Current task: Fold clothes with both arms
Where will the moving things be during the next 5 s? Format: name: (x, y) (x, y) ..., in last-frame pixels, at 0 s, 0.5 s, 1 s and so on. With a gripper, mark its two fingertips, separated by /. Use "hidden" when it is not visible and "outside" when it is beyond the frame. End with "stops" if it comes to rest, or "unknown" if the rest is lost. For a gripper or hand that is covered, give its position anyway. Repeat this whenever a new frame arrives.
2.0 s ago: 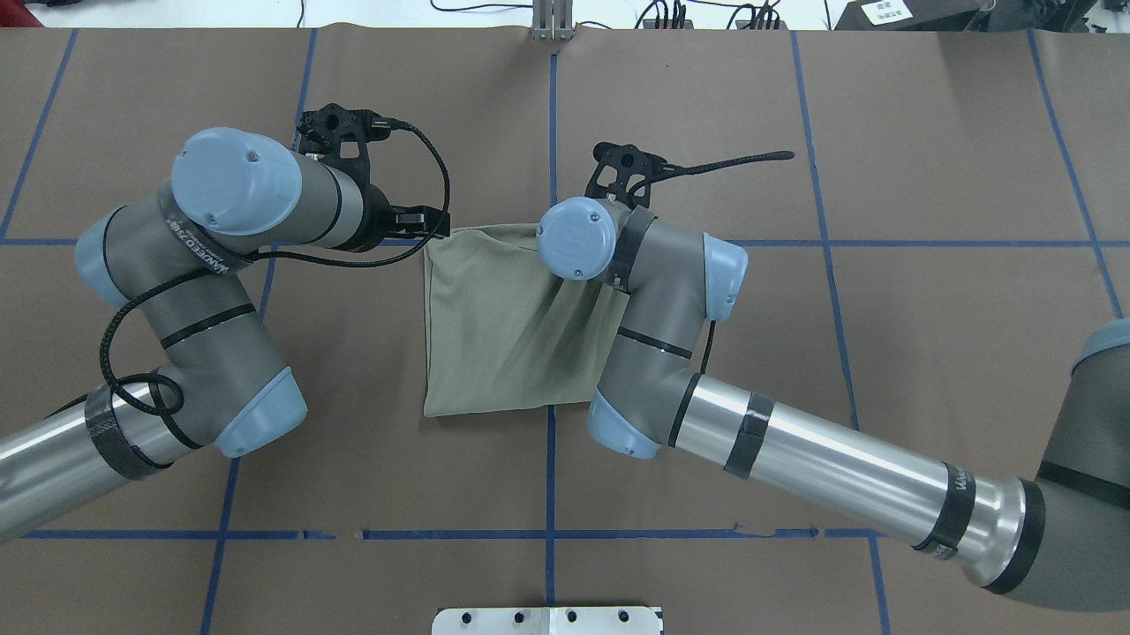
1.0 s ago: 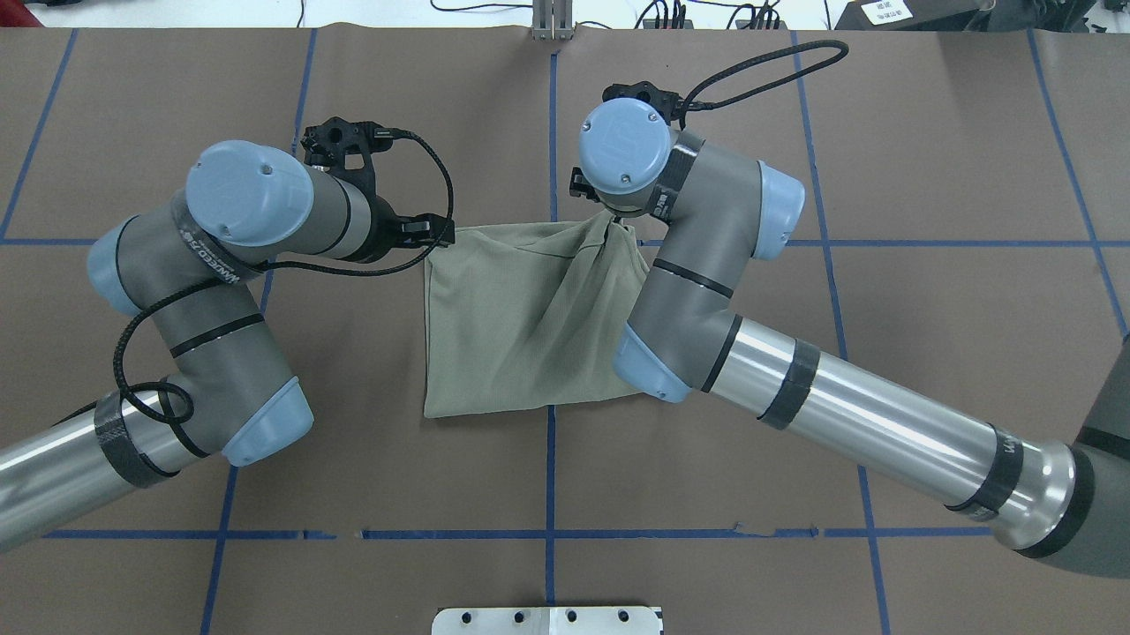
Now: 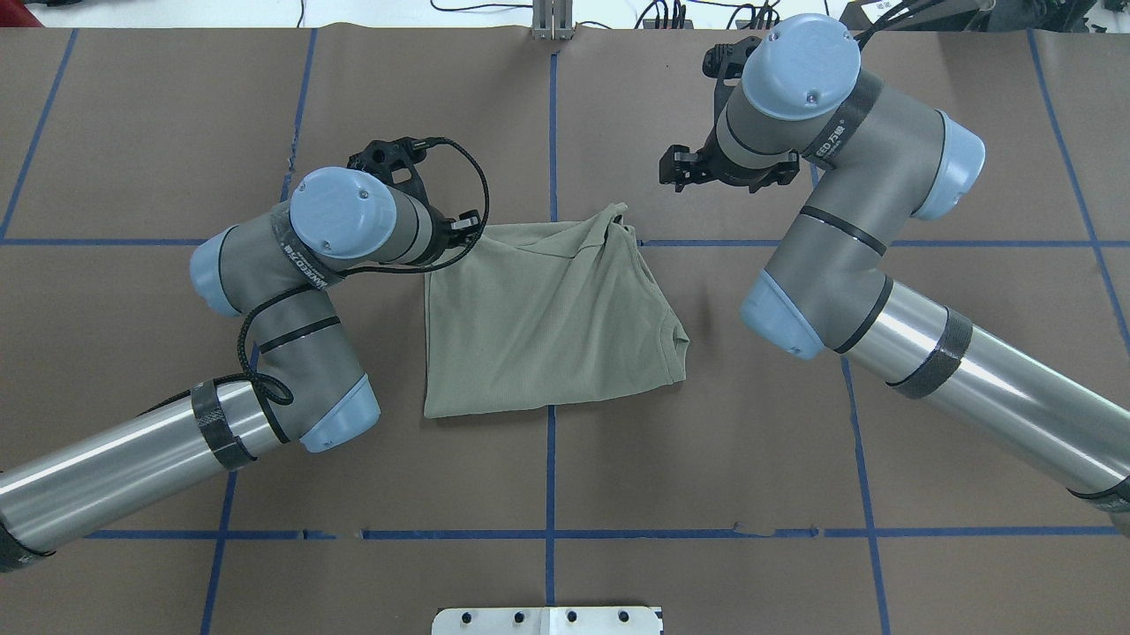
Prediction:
olive green garment: (546, 317) (546, 317) (546, 317) (546, 317) (546, 317) (544, 316) (539, 310) (533, 305) stops
robot's left gripper: (436, 250)/(470, 239) (442, 260)/(469, 252) (439, 262)/(467, 255) (430, 266)/(459, 261) (438, 280)/(465, 276) (444, 287)/(454, 286) (435, 276)/(435, 276) (419, 253)/(419, 253) (403, 242)/(406, 243) (360, 237)/(403, 242) (199, 213)/(265, 236)
robot's right gripper: (679, 186)/(746, 186) (681, 186)/(748, 187) (682, 188)/(749, 189) (683, 191)/(750, 192) (685, 192)/(752, 193) (684, 192)/(751, 193) (683, 192)/(750, 193) (683, 192)/(750, 193) (691, 186)/(758, 185) (746, 165)/(814, 160) (934, 124)/(1001, 110)

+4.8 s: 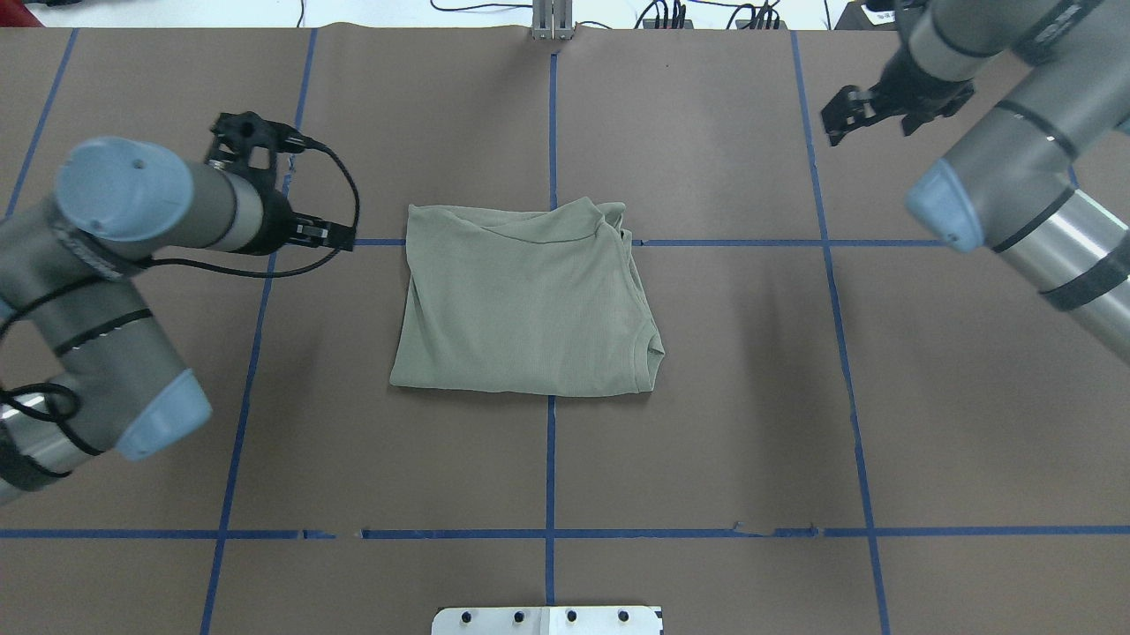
robot's left gripper: (287, 227)/(351, 240) (79, 203)/(147, 236) outside outside outside outside stops
robot's right gripper: (830, 141)/(897, 132) (1068, 111)/outside outside outside outside outside outside stops

